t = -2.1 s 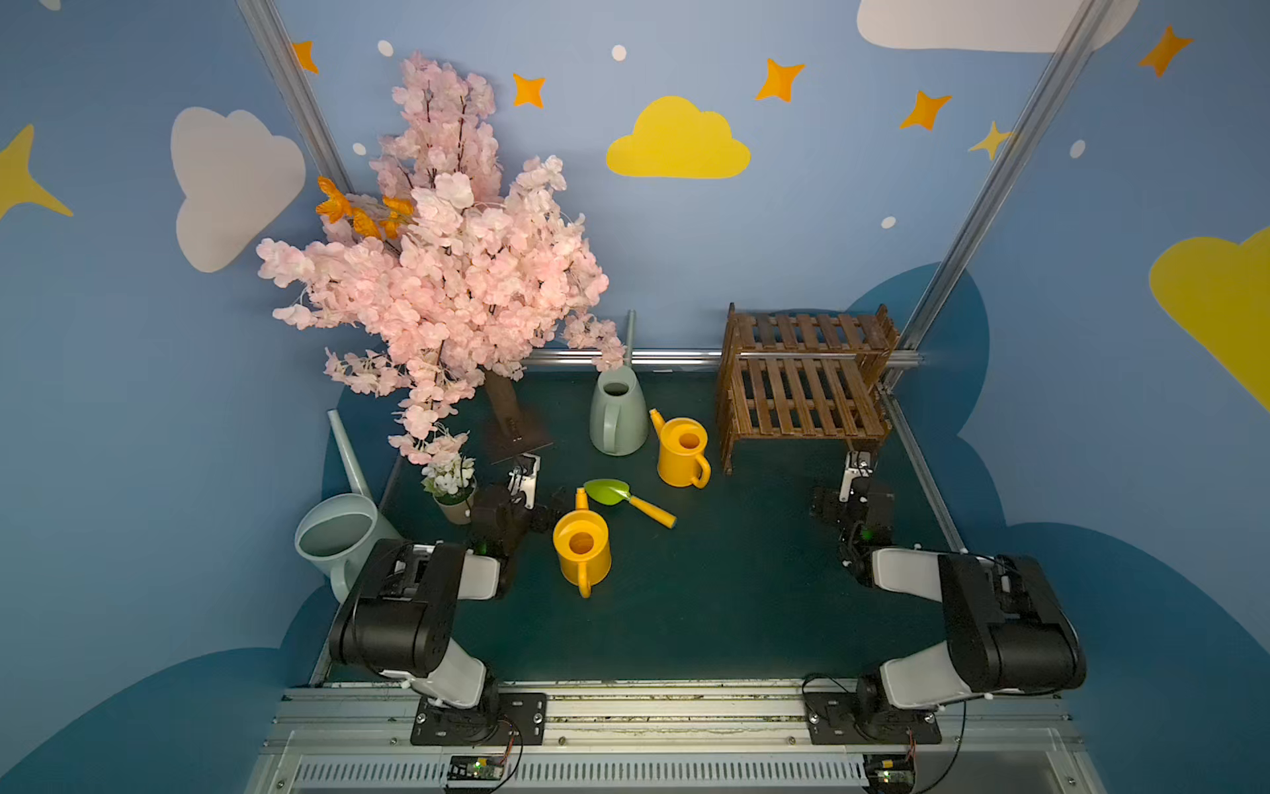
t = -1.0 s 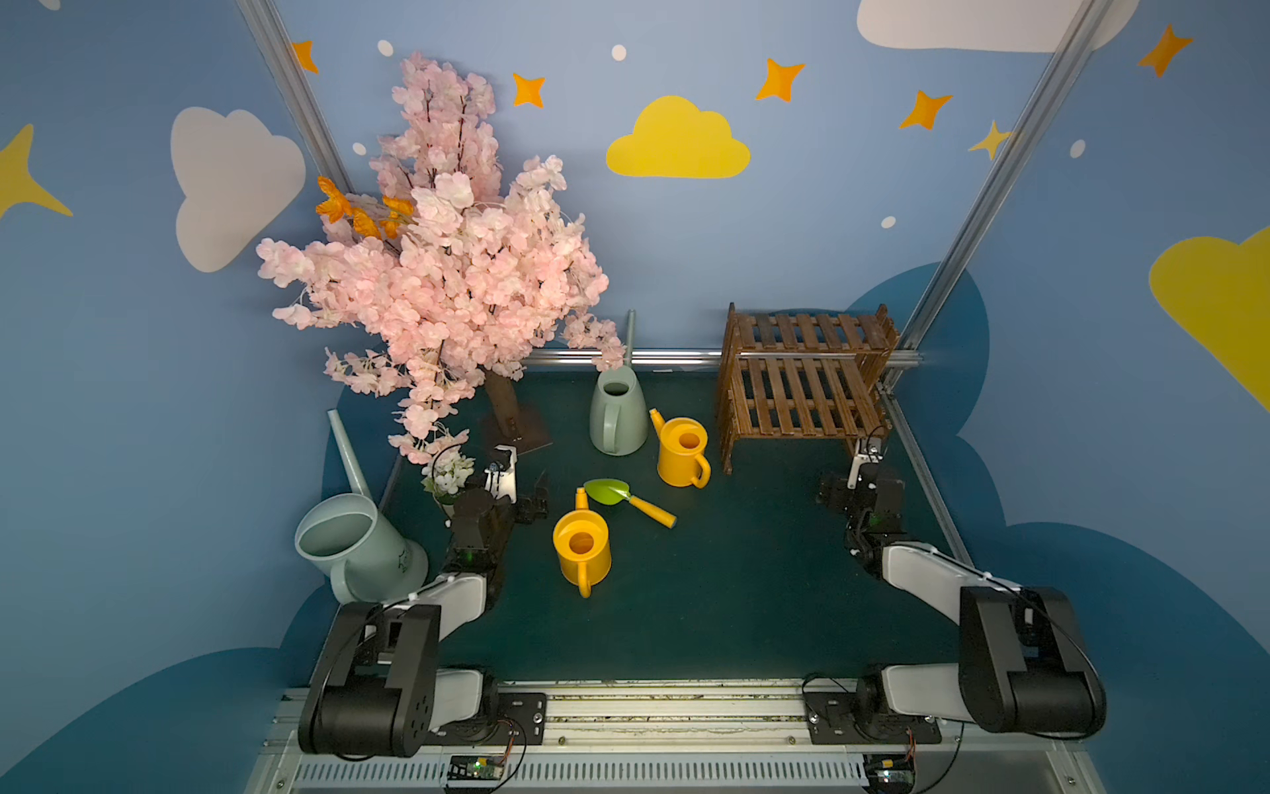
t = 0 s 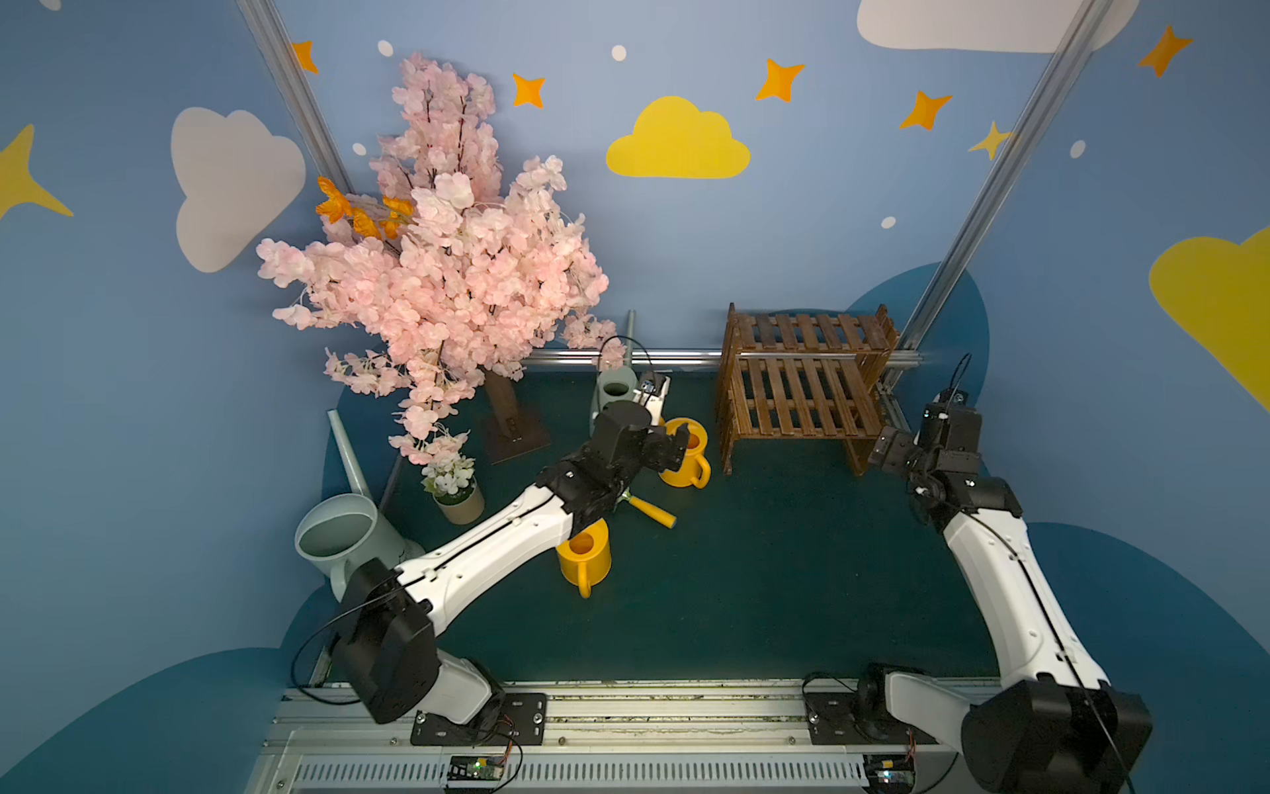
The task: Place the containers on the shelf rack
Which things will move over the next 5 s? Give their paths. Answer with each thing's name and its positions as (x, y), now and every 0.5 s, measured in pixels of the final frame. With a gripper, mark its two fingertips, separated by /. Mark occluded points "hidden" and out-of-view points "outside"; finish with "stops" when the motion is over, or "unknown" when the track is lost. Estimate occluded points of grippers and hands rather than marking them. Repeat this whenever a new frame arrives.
wooden shelf rack: (806, 383) (806, 383) (805, 383) (804, 382) (802, 382) (794, 387) (778, 394) stops
left gripper: (687, 435)/(679, 466) (735, 419)/(720, 450) (759, 408)/(740, 439) (746, 405)/(729, 433) (735, 404)/(719, 430) (725, 409)/(709, 435) (712, 420)/(696, 444) (710, 425)/(695, 449) (724, 433)/(707, 461) (673, 436)/(663, 465) (624, 438)/(620, 468)
right gripper: (879, 435)/(873, 463) (879, 412)/(877, 439) (877, 399)/(877, 424) (871, 399)/(871, 422) (866, 401)/(866, 422) (856, 408)/(856, 430) (846, 414)/(846, 435) (847, 417)/(847, 439) (867, 403)/(867, 429) (772, 442)/(778, 472) (678, 473)/(689, 506)

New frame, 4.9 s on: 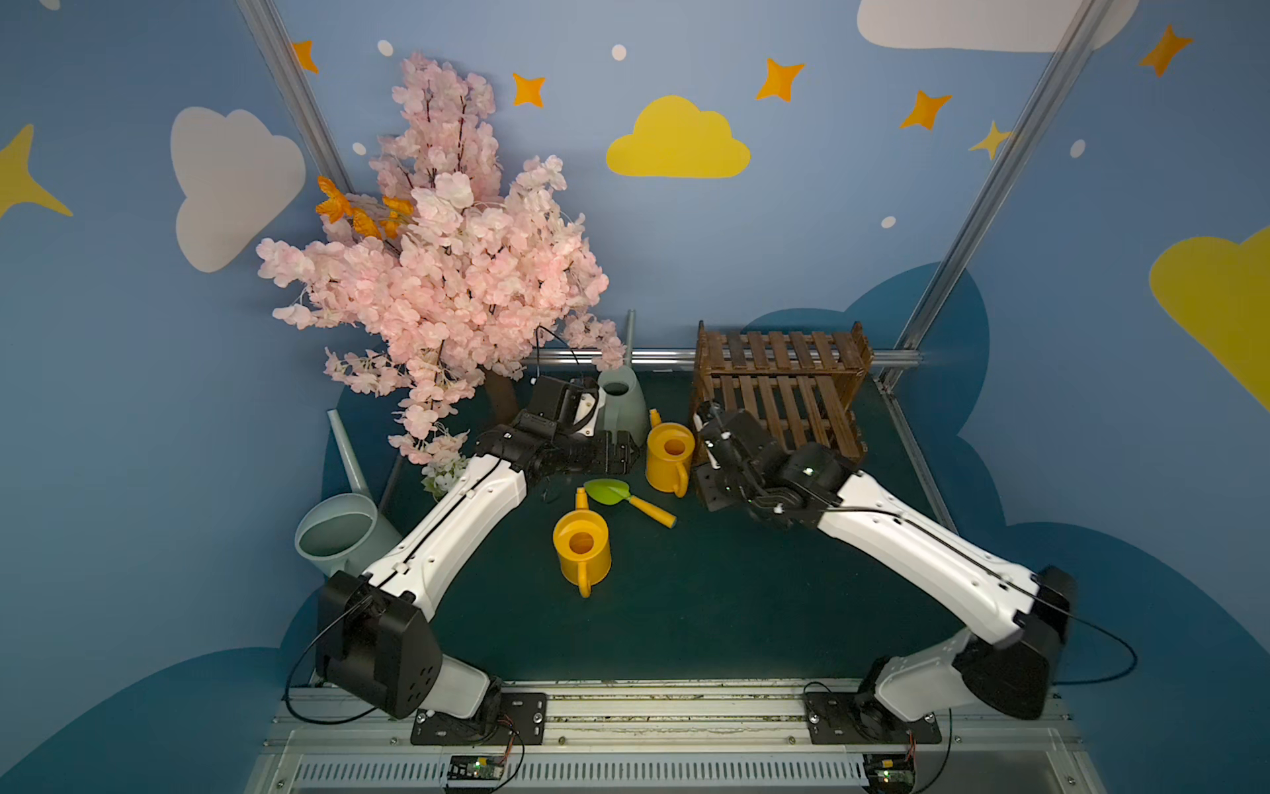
small yellow watering can: (669, 457) (669, 457) (669, 457) (670, 455) (668, 451) (666, 442) (678, 437) (707, 448) (777, 456) (819, 459) (821, 450)
left gripper: (633, 439)/(629, 468) (606, 437)/(602, 466) (604, 437)/(600, 466) (605, 437)/(601, 467) (606, 439)/(602, 469) (607, 441)/(603, 470) (612, 442)/(607, 471) (623, 444)/(617, 474) (659, 447)/(647, 478) (682, 453)/(665, 485) (680, 457)/(662, 491)
right gripper: (696, 472)/(707, 506) (644, 472)/(662, 500) (650, 472)/(676, 495) (654, 482)/(680, 494) (659, 486)/(677, 489) (665, 482)/(676, 481) (682, 480)/(691, 478) (714, 494)/(723, 491) (783, 505)/(793, 501) (826, 506)/(835, 499) (829, 494)/(837, 486)

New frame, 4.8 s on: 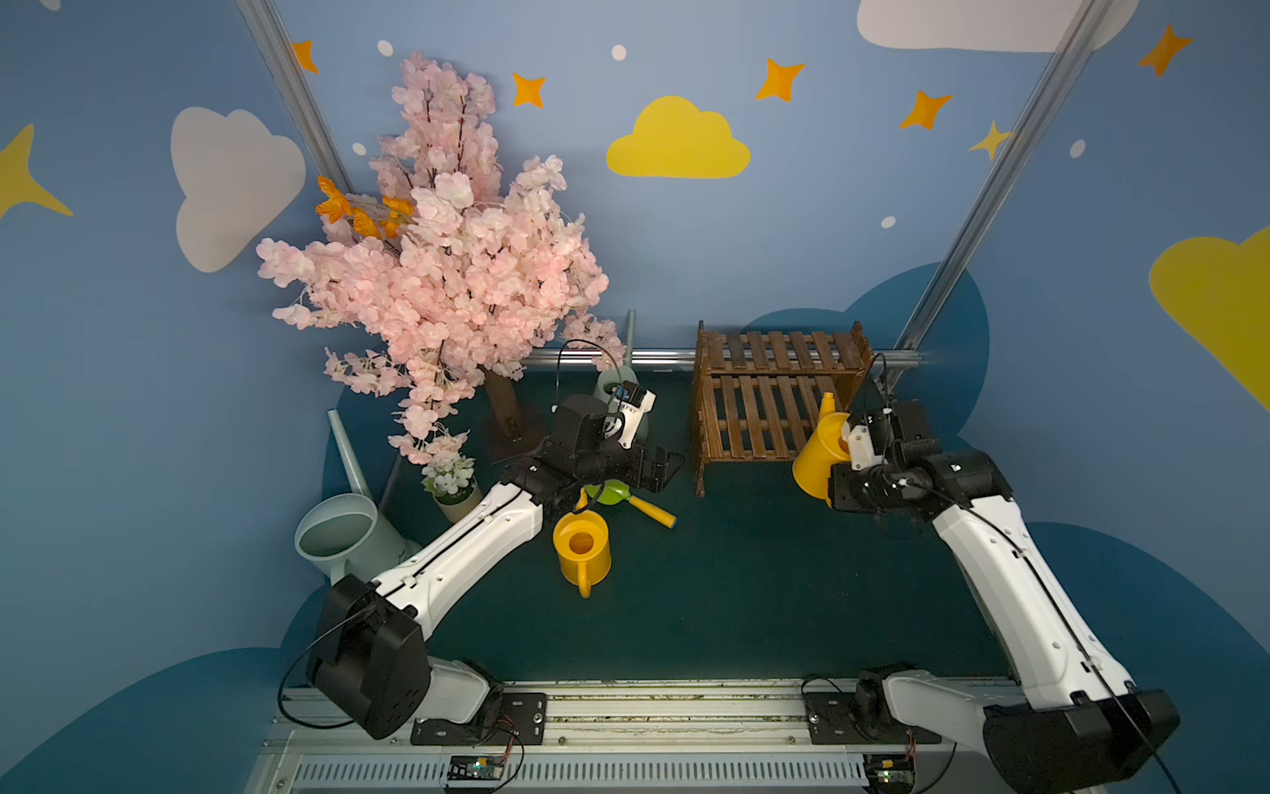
small yellow watering can: (823, 455) (818, 442) (814, 432) (817, 425) (816, 416) stops
small yellow watering can: (581, 546) (581, 546) (581, 546) (581, 546) (581, 546) (581, 546) (581, 546) (582, 544) (583, 538) (585, 532) (612, 512)
left gripper: (681, 457)/(663, 490) (680, 459)/(661, 493) (678, 461)/(658, 494) (676, 461)/(656, 495) (674, 463)/(654, 497) (659, 480)/(640, 513) (629, 531)/(612, 564) (610, 578)/(596, 607) (601, 578)/(588, 595) (593, 578)/(581, 582) (613, 560)/(602, 559)
right gripper: (831, 500)/(839, 492) (826, 484)/(834, 476) (822, 469)/(830, 461) (825, 463)/(833, 455) (821, 454)/(830, 446) (820, 458)/(831, 442) (831, 471)/(835, 439) (843, 476)/(850, 442) (848, 479)/(855, 445) (853, 483)/(861, 447) (857, 485)/(866, 450)

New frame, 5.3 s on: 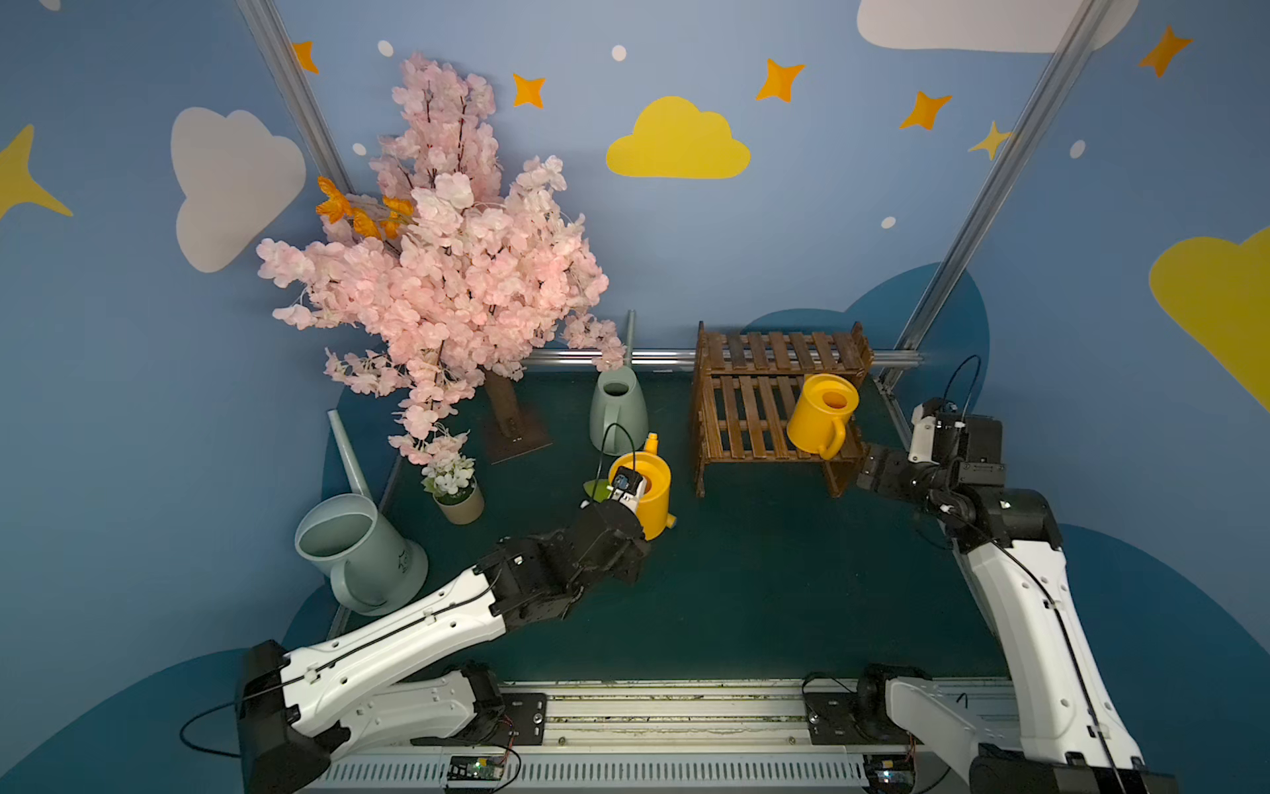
small yellow watering can: (639, 494) (710, 464) (726, 453) (741, 441) (756, 429) (753, 421) stops
left gripper: (637, 542)/(627, 540) (707, 510)/(696, 506) (725, 496)/(715, 492) (743, 482)/(734, 478) (762, 468)/(752, 464) (761, 459)/(751, 455) (760, 450)/(750, 446) (761, 455)/(746, 450) (761, 464)/(740, 456) (752, 468)/(727, 458) (702, 454)/(680, 448)

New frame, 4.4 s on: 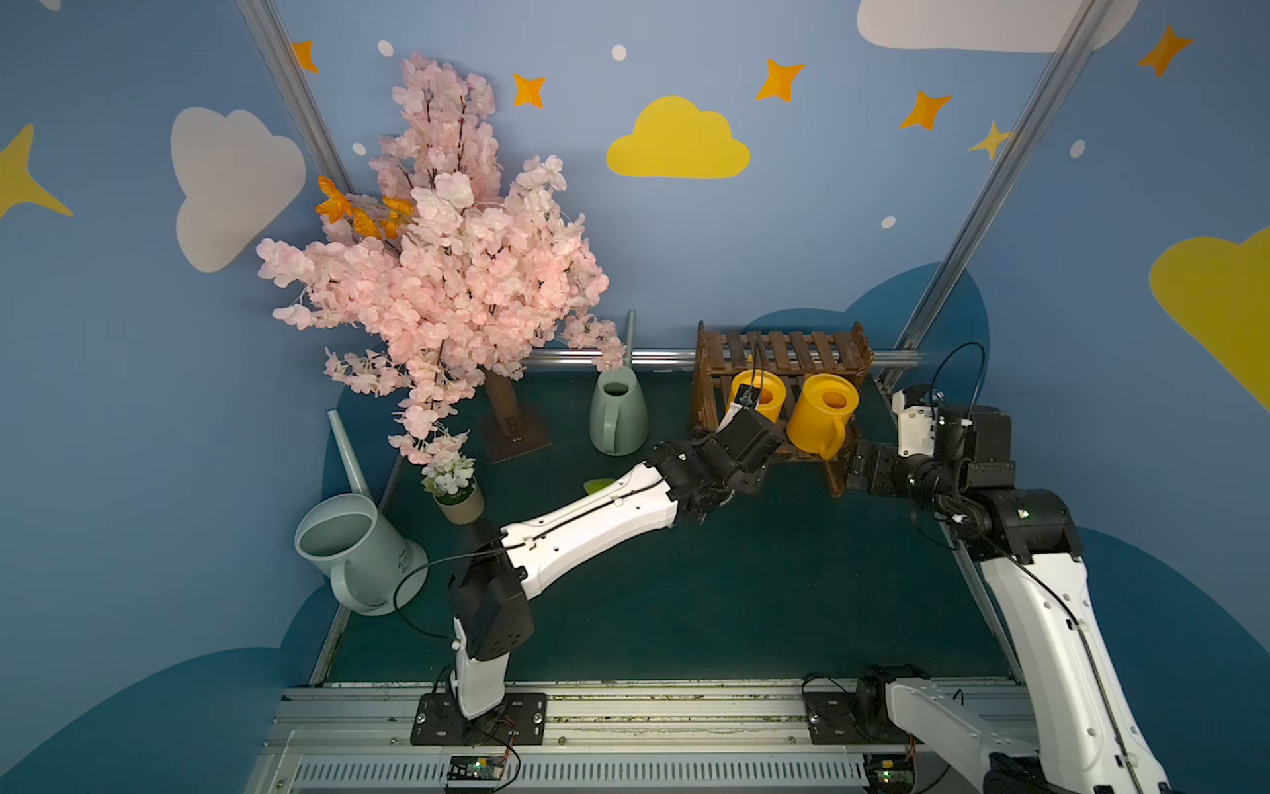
green long-spout watering can: (619, 403) (619, 403) (619, 403) (619, 403) (623, 406) (625, 414) (635, 400) (645, 386) (655, 375) stops
left gripper: (762, 470)/(736, 461) (712, 457)/(689, 450) (663, 444)/(643, 439) (621, 433)/(605, 431) (617, 436)/(607, 434) (616, 446)/(606, 444) (622, 434)/(612, 431) (627, 421)/(617, 418) (633, 411)/(623, 407) stops
right gripper: (847, 486)/(855, 449) (841, 490)/(847, 451) (835, 493)/(840, 454) (829, 496)/(833, 457) (832, 497)/(836, 457) (839, 495)/(844, 458) (859, 481)/(866, 445) (879, 466)/(887, 433) (893, 453)/(902, 422) (880, 446)/(887, 419) (859, 438)/(864, 414)

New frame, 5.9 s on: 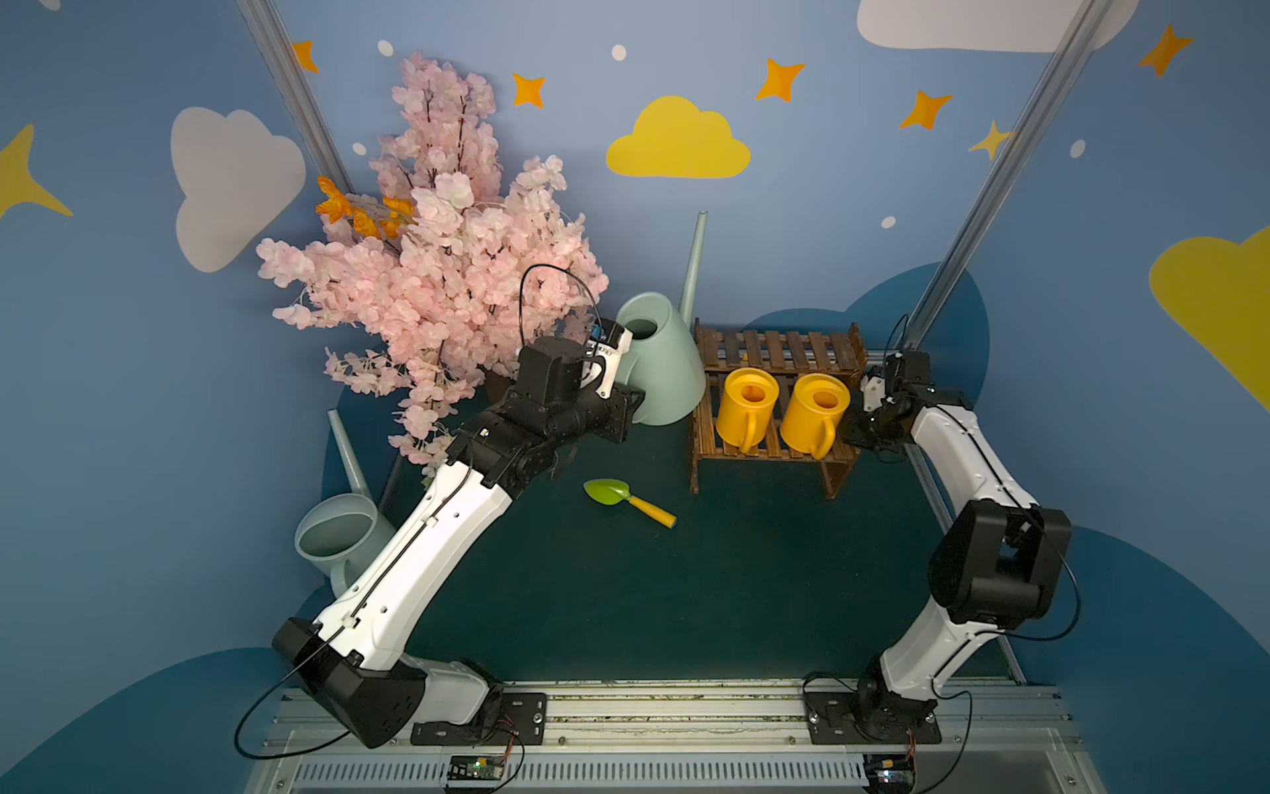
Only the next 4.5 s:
wooden shelf rack: (776, 403) (758, 405) (742, 405) (730, 409) (723, 413) (715, 417) (708, 421) stops
small yellow watering can: (814, 415) (794, 415) (774, 417) (762, 421) (756, 425) (750, 428) (744, 431) stops
small yellow watering can: (746, 409) (726, 407) (707, 405) (695, 411) (689, 418) (682, 423) (676, 425) stops
green long-spout watering can: (659, 349) (683, 330) (683, 296) (708, 294) (701, 298) (688, 304) (674, 310) stops
left gripper: (635, 397)/(625, 393) (661, 381)/(651, 377) (669, 351)/(659, 347) (701, 347)/(690, 343) (701, 350)/(690, 346) (695, 353)/(683, 349) (689, 355)/(672, 351) stops
right gripper: (841, 439)/(847, 415) (822, 447)/(828, 423) (804, 449)/(810, 425) (790, 455)/(796, 431) (784, 460)/(790, 436) (779, 464)/(785, 440) (776, 467)/(782, 441) (776, 468)/(782, 441) (777, 470)/(783, 442) (789, 477)/(793, 449)

